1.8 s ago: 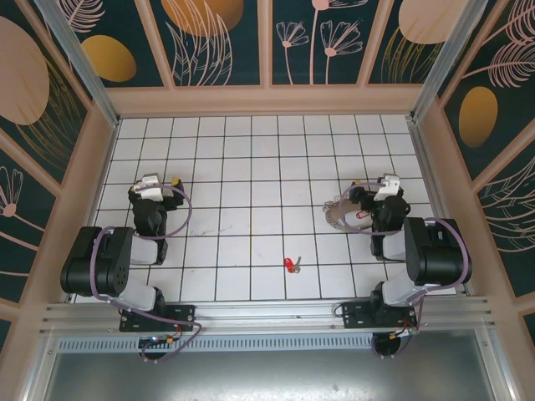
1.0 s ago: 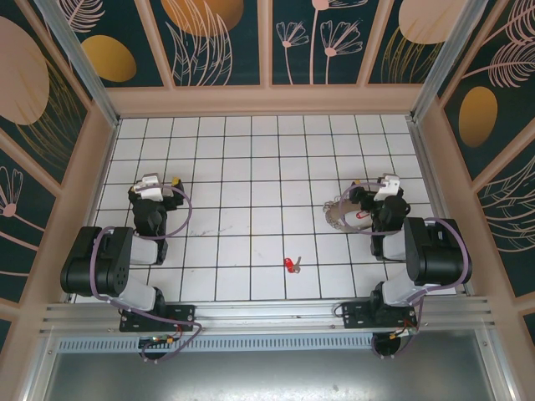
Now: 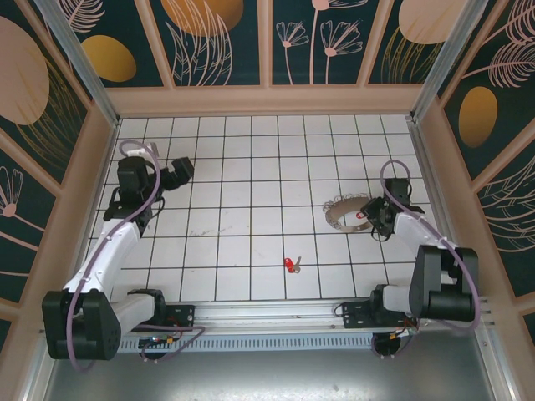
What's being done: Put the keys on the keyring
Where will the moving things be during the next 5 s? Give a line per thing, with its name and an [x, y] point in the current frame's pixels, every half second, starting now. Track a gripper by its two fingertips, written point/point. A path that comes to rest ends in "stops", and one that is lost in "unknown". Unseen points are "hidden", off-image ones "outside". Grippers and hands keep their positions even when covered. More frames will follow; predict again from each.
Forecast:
metal key holder with small rings: [352, 214] [350, 213] [346, 212] [341, 210] hidden [341, 210] [341, 210] [341, 210] [310, 214] [296, 219] [287, 223]
robot's left gripper: [161, 170]/[186, 161] [167, 177]/[191, 169] [167, 180]/[192, 172] [170, 183]/[193, 175] [176, 181]/[198, 174] [180, 181]/[202, 176] [182, 181]/[205, 176] [182, 181]/[204, 176] [182, 181]/[204, 176] [192, 188]/[211, 183] [238, 204]/[250, 205]
robot's right gripper: [368, 210]/[378, 222] [364, 212]/[374, 221] [365, 214]/[372, 218] [340, 201]/[346, 203] [301, 203]/[306, 203] [286, 204]/[296, 204] [359, 204]/[370, 214] [358, 213]/[367, 219] [337, 208]/[339, 209] [295, 213]/[304, 212] [303, 227]/[311, 231]

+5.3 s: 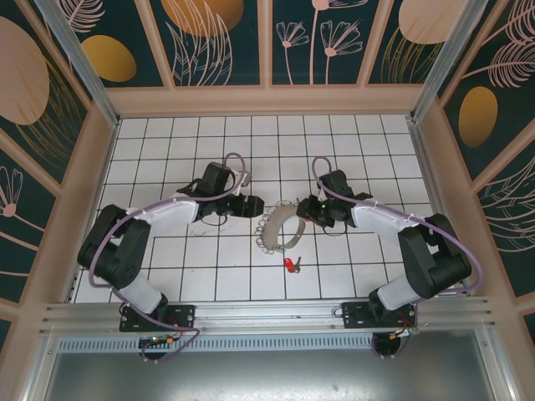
metal key holder with small rings: [282, 226] [280, 225] [278, 224] [277, 219] [281, 213] [285, 203] [287, 199] [285, 207] [280, 212] [274, 216] [272, 220]
key with red label tag: [306, 217] hidden hidden hidden [292, 206] [296, 192] [298, 184] hidden hidden hidden hidden
robot's left gripper: [249, 207]/[263, 208] [260, 207]/[275, 209] [272, 210]/[281, 211] [276, 206]/[277, 206] [278, 198]/[280, 197] [277, 194]/[279, 193] [239, 171]/[251, 175] [237, 178]/[246, 208] [256, 196]/[257, 222] [261, 210]/[261, 215] [263, 209]/[263, 212]
robot's right gripper: [299, 213]/[307, 216] [300, 213]/[307, 217] [295, 219]/[301, 223] [291, 213]/[297, 217] [295, 209]/[303, 214] [291, 208]/[291, 208] [295, 194]/[295, 193] [293, 206]/[293, 206] [281, 212]/[281, 212] [274, 218]/[274, 218] [281, 218]/[281, 210]

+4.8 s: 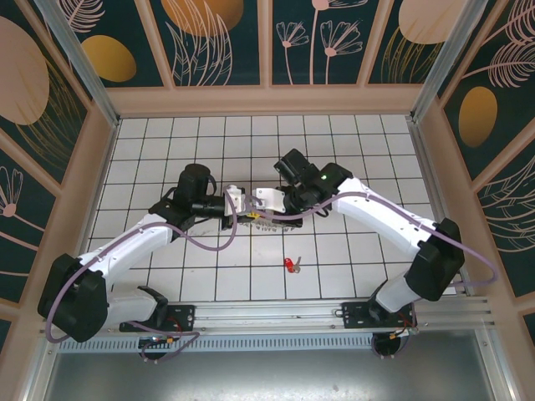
metal key holder with small rings: [271, 219] [274, 222] [267, 214] [266, 209] [272, 195] [269, 215] [266, 217] [265, 216] [265, 210] [266, 196] [268, 187]
key with red label tag: hidden [262, 216] [255, 206] [249, 200] [253, 185] [241, 216] hidden hidden [235, 225] hidden hidden
robot's left gripper: [262, 209]/[262, 213] [265, 209]/[265, 212] [256, 199]/[256, 202] [254, 191]/[255, 203] [235, 165]/[249, 195] [244, 171]/[252, 202] [262, 203]/[261, 215] [264, 205]/[263, 217] [265, 204]/[265, 205] [261, 181]/[262, 182] [259, 169]/[259, 170]
robot's right gripper: [274, 218]/[274, 217] [297, 216]/[299, 204] [292, 221]/[295, 208] [285, 210]/[285, 210] [289, 195]/[289, 195] [284, 216]/[284, 216] [281, 216]/[281, 216] [279, 216]/[279, 215] [279, 211]/[280, 205] [306, 203]/[313, 191] [284, 222]/[287, 214]

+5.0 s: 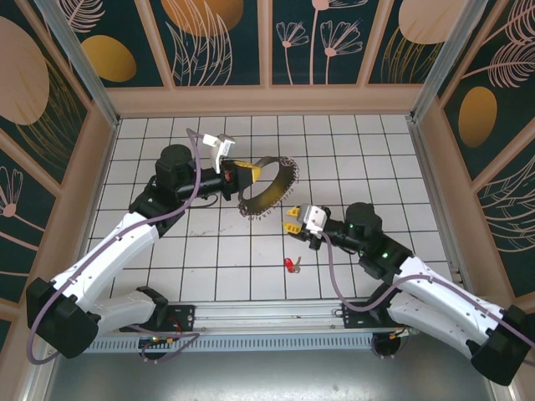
metal key holder with small rings: [268, 187] [270, 184] [270, 183] [271, 183] [272, 185] [271, 187] [270, 188] [270, 191] [276, 196] [294, 204] [273, 210]
key with red label tag: hidden [244, 211] [244, 210] [244, 210] [246, 213] [246, 214] [246, 216] [249, 219] [257, 224] hidden [251, 232]
robot's left gripper: [259, 169]/[259, 170] [259, 165]/[259, 165] [259, 164]/[259, 164] [260, 164]/[260, 164] [260, 165]/[260, 165] [259, 165]/[260, 165] [257, 168]/[257, 168] [259, 175]/[263, 175] [253, 180]/[262, 185] [246, 179]/[253, 199] [260, 198]/[260, 209]
robot's right gripper: [284, 223]/[287, 214] [284, 210]/[288, 202] [288, 206]/[291, 200] [287, 199]/[291, 194] [286, 197]/[290, 192] [288, 194]/[288, 194] [288, 199]/[288, 199] [286, 199]/[287, 199] [291, 192]/[291, 192] [288, 196]/[289, 196] [278, 197]/[278, 197]

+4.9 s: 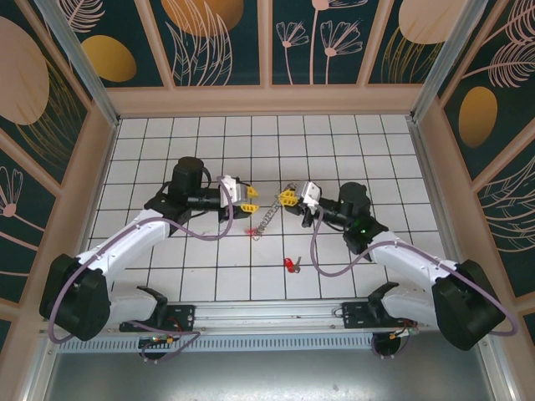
metal key holder with small rings: [274, 211] [266, 206] [269, 211] [268, 211] [269, 217] [272, 219] [273, 216] [275, 219] stops
key with red label tag: [251, 232] hidden [263, 236] [274, 244] [265, 260] [275, 250] [278, 240] [272, 247] [269, 250] [271, 251] [274, 251]
robot's left gripper: [258, 196]/[258, 207] [265, 200]/[265, 211] [265, 199]/[265, 209] [267, 200]/[267, 208] [267, 203]/[267, 206] [268, 205]/[268, 206] [270, 205]/[270, 205] [271, 206]/[271, 206] [272, 205]/[272, 207] [271, 210]/[270, 219] [270, 205]/[270, 214]
robot's right gripper: [280, 197]/[280, 197] [270, 199]/[270, 199] [268, 201]/[268, 201] [269, 203]/[269, 202] [269, 204]/[269, 204] [271, 206]/[271, 203] [277, 211]/[278, 207] [277, 209]/[277, 206] [277, 206]/[277, 206] [277, 207]/[277, 207] [278, 211]/[278, 211]

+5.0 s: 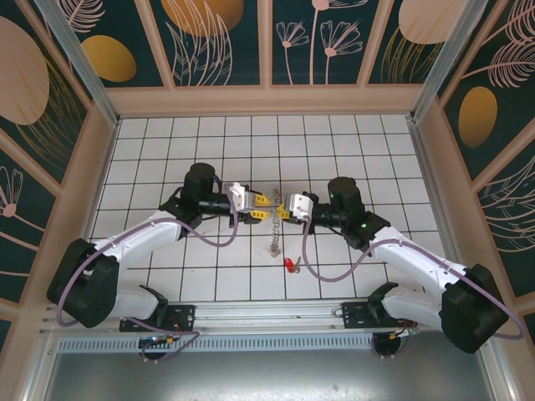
metal key holder with small rings: [276, 221] [274, 221] [274, 221] [274, 221] [279, 219] [299, 204] [316, 193] [324, 190] [331, 188] [338, 186] [342, 186]
key with red label tag: [274, 251] [269, 253] [263, 254] [261, 255] [275, 253] [290, 234] [302, 218] [307, 215] [313, 213] [320, 211] [328, 212]
robot's left gripper: [270, 205]/[270, 214] [272, 211]/[272, 214] [274, 210]/[274, 211] [275, 209]/[275, 210] [275, 210]/[275, 212] [270, 188]/[272, 221] [259, 198]/[267, 216] [283, 251]/[283, 268] [287, 262]/[287, 276] [287, 263]/[288, 274] [293, 266]/[293, 276]
robot's right gripper: [278, 211]/[278, 211] [276, 212]/[276, 212] [276, 213]/[277, 208] [276, 213]/[276, 209] [276, 212]/[276, 212] [284, 207]/[284, 207] [322, 179]/[322, 179] [337, 185]/[337, 184] [348, 178]/[348, 178] stops

